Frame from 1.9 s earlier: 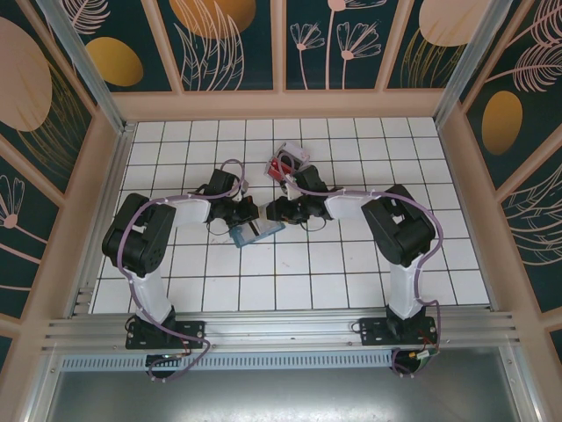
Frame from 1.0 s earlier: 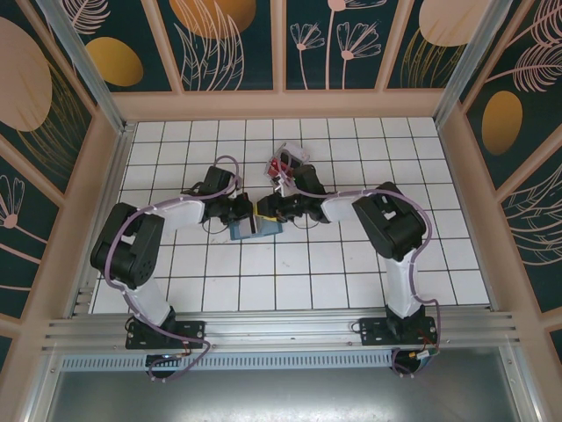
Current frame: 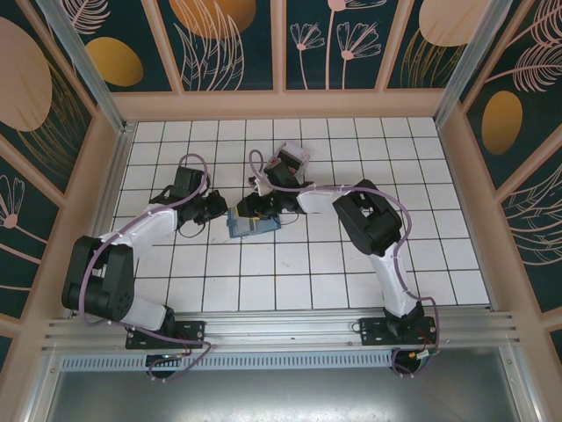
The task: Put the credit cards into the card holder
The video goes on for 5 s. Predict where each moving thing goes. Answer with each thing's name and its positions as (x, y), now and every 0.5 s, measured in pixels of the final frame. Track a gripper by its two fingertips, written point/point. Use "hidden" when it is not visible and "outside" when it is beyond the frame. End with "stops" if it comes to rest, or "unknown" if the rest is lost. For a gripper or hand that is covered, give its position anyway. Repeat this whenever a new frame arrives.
robot's left gripper: (223, 208)/(225, 207) (222, 207)/(229, 204) (237, 172)/(245, 169) (253, 155)/(263, 150) (268, 155)/(278, 151) (269, 156)/(278, 153) stops
robot's right gripper: (237, 215)/(244, 216) (239, 208)/(247, 209) (287, 150)/(301, 149) (297, 141)/(314, 139) (296, 147)/(312, 145) (294, 152)/(308, 150) stops

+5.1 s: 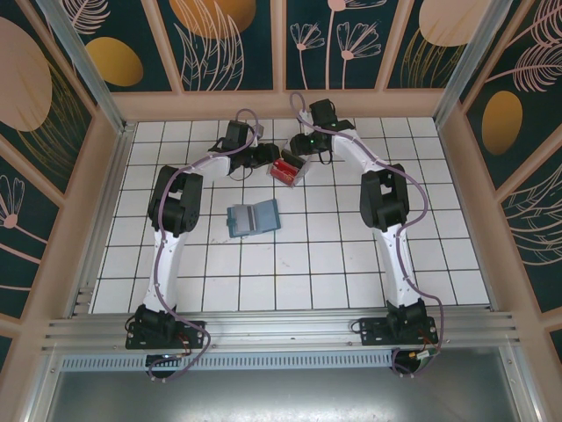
white card with black stripe: (297, 151) (297, 150) (298, 147) (295, 148) (295, 148) (295, 149) (295, 148) (294, 144) (294, 142) (293, 154) (269, 230)
robot's left gripper: (270, 159)/(279, 155) (270, 159)/(278, 156) (270, 159)/(278, 156) (270, 159)/(278, 156) (270, 159)/(278, 156) (270, 159)/(278, 156) (270, 160)/(278, 156) (270, 160)/(278, 156) (269, 161)/(277, 158) (262, 166)/(271, 162) (229, 196)/(240, 192)
robot's right gripper: (295, 148)/(306, 146) (296, 147)/(307, 144) (302, 139)/(311, 138) (301, 140)/(301, 140) (297, 140)/(307, 139) (291, 140)/(303, 139) (293, 142)/(296, 142) (292, 139)/(293, 139) (294, 133)/(295, 133) (296, 149)/(296, 149) (271, 226)/(271, 226)

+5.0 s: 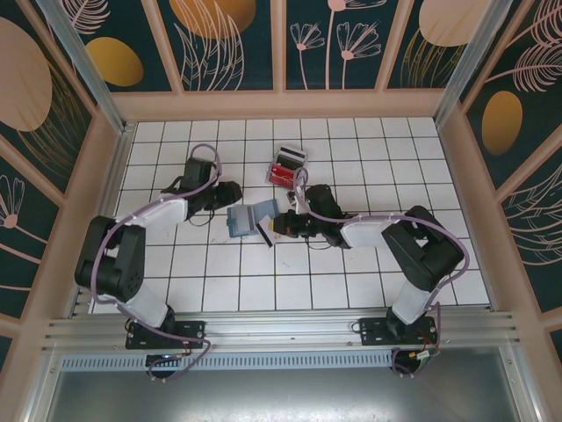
white card with black stripe: (269, 230) (265, 223) (261, 218) (257, 215) (251, 216) (250, 217) (251, 218) (253, 218) (248, 219) stops
robot's left gripper: (228, 197)/(239, 193) (219, 220)/(229, 216) (220, 220)/(227, 217) (222, 219)/(226, 217) (224, 218)/(225, 217) (224, 217)/(225, 217) (227, 216)/(228, 216) (228, 216)/(228, 215) (228, 216)/(229, 215) (228, 216)/(229, 215) (229, 222)/(231, 221)
robot's right gripper: (271, 226)/(271, 226) (267, 218)/(267, 218) (265, 213)/(265, 213) (259, 211)/(260, 211) (253, 212)/(253, 212) (247, 213)/(253, 214) (257, 205)/(265, 205) (261, 213)/(265, 213) (255, 215)/(258, 215) (249, 216)/(254, 216) (272, 215)/(279, 215)

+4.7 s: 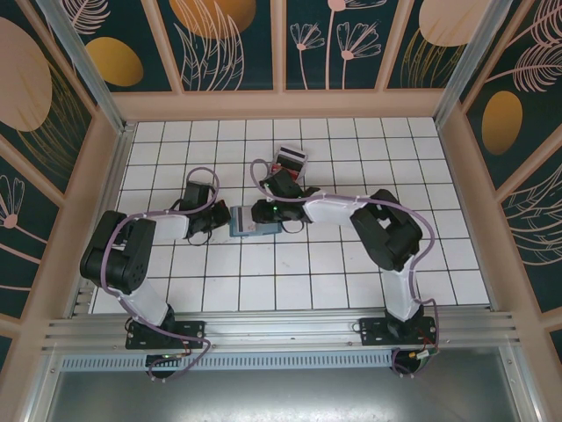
blue card holder: (256, 221) (258, 220) (257, 219) (245, 215) (243, 216) stops
robot's left gripper: (228, 216)/(228, 216) (225, 221)/(234, 218) (234, 207)/(235, 207) (247, 241)/(247, 241) (233, 206)/(234, 205) (235, 216)/(235, 216) (225, 219)/(225, 219) (226, 174)/(235, 171) (251, 165)/(260, 162) (265, 161)/(274, 158) (268, 165)/(277, 161)
robot's right gripper: (255, 215)/(262, 215) (266, 221)/(272, 220) (275, 233)/(282, 233) (251, 201)/(257, 200) (260, 192)/(267, 191) (248, 216)/(254, 215) (249, 214)/(255, 214) (270, 168)/(280, 168) (293, 144)/(311, 141) (290, 149)/(307, 146) (289, 153)/(305, 150)

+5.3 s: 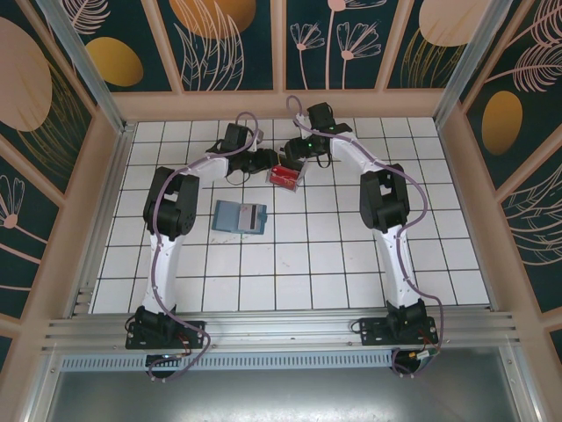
robot's right gripper: (289, 153)/(305, 149) (292, 149)/(307, 146) (292, 148)/(306, 145) (286, 143)/(301, 139) (285, 152)/(300, 149) (287, 150)/(301, 147) (290, 146)/(302, 144) (291, 145)/(301, 143) (293, 143)/(301, 141) (297, 139)/(299, 138) (297, 135)/(299, 135)

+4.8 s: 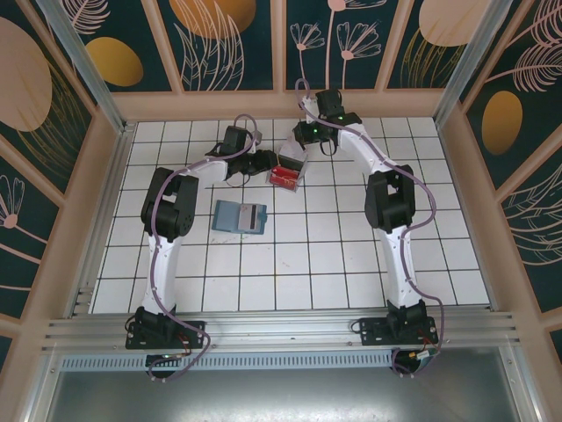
white card with black stripe: (292, 149) (292, 150) (292, 150) (291, 149) (289, 151) (288, 155) (290, 159) (289, 164) (289, 168) (285, 165) (284, 168)
robot's right gripper: (297, 135)/(298, 135) (295, 136)/(297, 136) (294, 139)/(296, 139) (294, 137)/(295, 137) (291, 141)/(292, 141) (291, 145)/(291, 145) (292, 149)/(293, 149) (290, 155)/(291, 154) (287, 160)/(288, 160) (279, 159)/(279, 159) (280, 164)/(280, 164)

